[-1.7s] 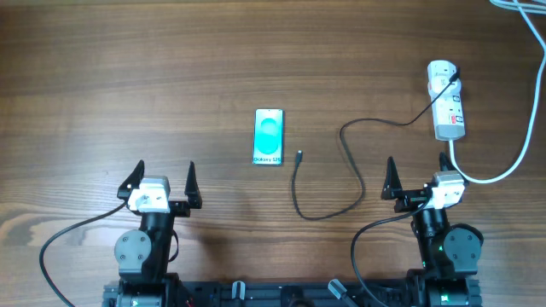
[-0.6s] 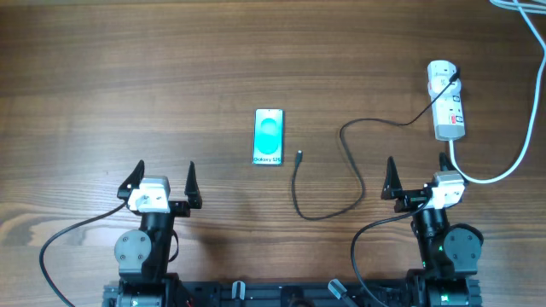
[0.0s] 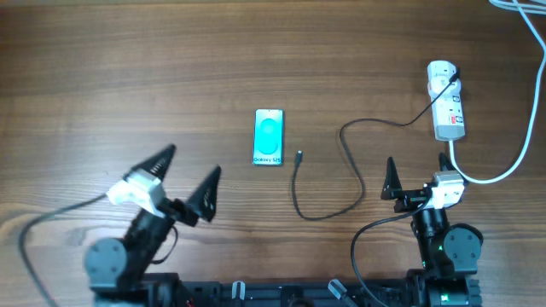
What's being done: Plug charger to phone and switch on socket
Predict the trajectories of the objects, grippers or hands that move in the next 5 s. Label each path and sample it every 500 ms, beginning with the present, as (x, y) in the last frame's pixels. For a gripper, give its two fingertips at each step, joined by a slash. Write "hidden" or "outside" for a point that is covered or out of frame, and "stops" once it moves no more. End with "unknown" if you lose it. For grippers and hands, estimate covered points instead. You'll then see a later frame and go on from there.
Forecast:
blue-screen Galaxy smartphone: (269, 136) (269, 136) (269, 136) (269, 136) (269, 136) (275, 141) (282, 145) (305, 121) (293, 102) (287, 98) (286, 96)
robot's left gripper: (174, 145)/(217, 166) (203, 122)/(241, 117) (247, 122)/(288, 120) (251, 129)/(289, 127) (250, 135)/(288, 133) (255, 135)/(282, 134) (263, 140)/(291, 136) (302, 124)/(314, 99) (291, 110)/(295, 78) (283, 106)/(287, 74) (283, 105)/(287, 74)
robot's right gripper: (391, 158)/(439, 154) (391, 158)/(439, 154) (391, 158)/(439, 154) (391, 158)/(439, 154) (391, 158)/(439, 154) (391, 158)/(439, 154) (391, 158)/(439, 154) (391, 158)/(439, 154) (391, 158)/(439, 154) (398, 160)/(419, 146) (351, 110)/(375, 104)

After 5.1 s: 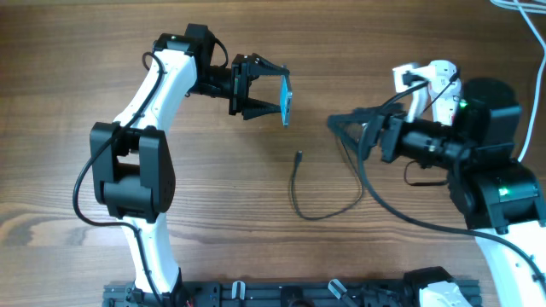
blue-screen Galaxy smartphone: (286, 96) hidden hidden hidden hidden hidden hidden hidden (275, 92) (262, 98) (244, 104)
robot's left gripper: (283, 105)/(287, 74) (283, 105)/(287, 74) (283, 105)/(287, 74) (280, 103)/(283, 72) (280, 104)/(283, 72) (280, 104)/(283, 72) (279, 108)/(282, 62) (278, 103)/(282, 72) (279, 96)/(281, 80) (280, 88)/(280, 88) (231, 104)/(231, 104)
robot's right gripper: (330, 121)/(353, 114) (271, 120)/(312, 114) (277, 100)/(302, 100) (277, 97)/(293, 97) (276, 94)/(288, 94) (279, 94)/(284, 94) (280, 93)/(281, 93) (299, 92)/(300, 93) (291, 95)/(292, 96) (287, 73)/(294, 115) (301, 100)/(349, 111)

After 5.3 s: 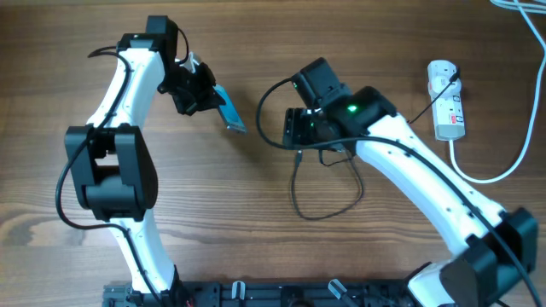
blue-screen Galaxy smartphone: (227, 108) (207, 87) (205, 91) (205, 93) (205, 93) (205, 93) (205, 93) (205, 93) (205, 93) (226, 90) (259, 84)
black charger cable: (352, 160) (352, 160) (352, 160) (352, 160) (352, 160) (352, 160) (352, 160) (352, 160) (352, 160) (346, 155) (343, 153)
robot's left gripper: (223, 104)/(223, 104) (204, 85)/(204, 85) (202, 89)/(203, 89) (202, 90)/(202, 90) (202, 90)/(202, 90) (202, 90)/(202, 90) (202, 91)/(202, 91) (202, 91)/(202, 91) (202, 91)/(202, 91) (217, 91)/(217, 90) (263, 78)/(263, 78)
robot's right gripper: (288, 134)/(318, 137) (284, 154)/(310, 160) (288, 163)/(304, 167) (295, 163)/(304, 166) (294, 164)/(304, 167) (291, 167)/(301, 170) (294, 167)/(302, 170) (295, 166)/(301, 167) (296, 166)/(300, 167) (291, 161)/(291, 162) (270, 155)/(270, 155)

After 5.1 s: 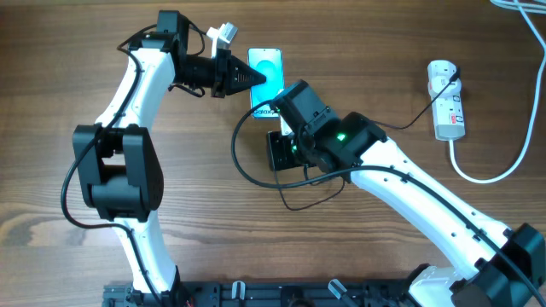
robot's right gripper: (273, 152)/(273, 152) (276, 144)/(276, 144) (277, 144)/(277, 144) (276, 146)/(277, 146) (275, 144)/(275, 144) (275, 145)/(276, 145) (274, 144)/(275, 144) stops

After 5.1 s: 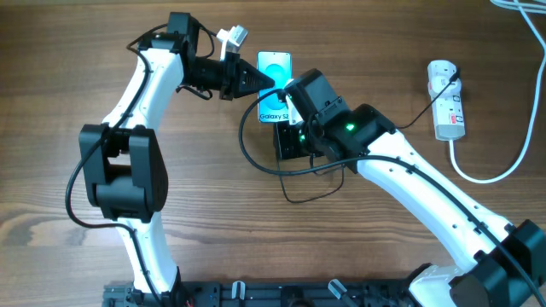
blue-screen Galaxy smartphone: (275, 87) (278, 97) (283, 113) (284, 120) (283, 125) (283, 130) stops
black charger cable: (343, 149) (344, 152) (344, 156) (345, 158) stops
robot's left gripper: (273, 84)/(273, 84) (276, 89)/(276, 88) (267, 104)/(267, 104) (284, 117)/(284, 117) (286, 124)/(287, 124) (274, 130)/(284, 129) (255, 132)/(286, 127) (176, 107)/(214, 92) (144, 112)/(183, 95) stops
robot's right gripper: (277, 141)/(277, 141) (278, 122)/(282, 122) (270, 141)/(312, 141) (271, 143)/(313, 145) (271, 144)/(314, 146) (273, 147)/(316, 149) (284, 158)/(328, 159) (368, 127)/(409, 147) (476, 99)/(511, 133) (518, 104)/outside (531, 109)/outside

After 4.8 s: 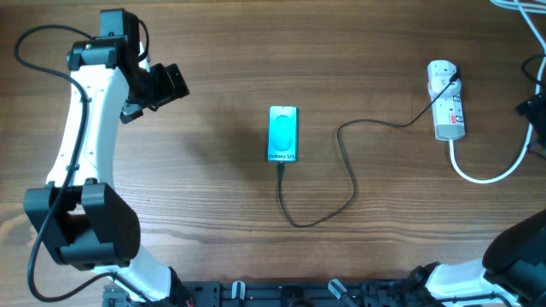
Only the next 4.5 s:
robot's right gripper: (529, 111)/outside (533, 105)/outside (494, 101)/(518, 133) (469, 95)/(497, 124) (471, 90)/(499, 119) (469, 91)/(493, 122) (473, 93)/(500, 122) (461, 97)/(486, 125) (458, 96)/(485, 124) (454, 99)/(482, 125)

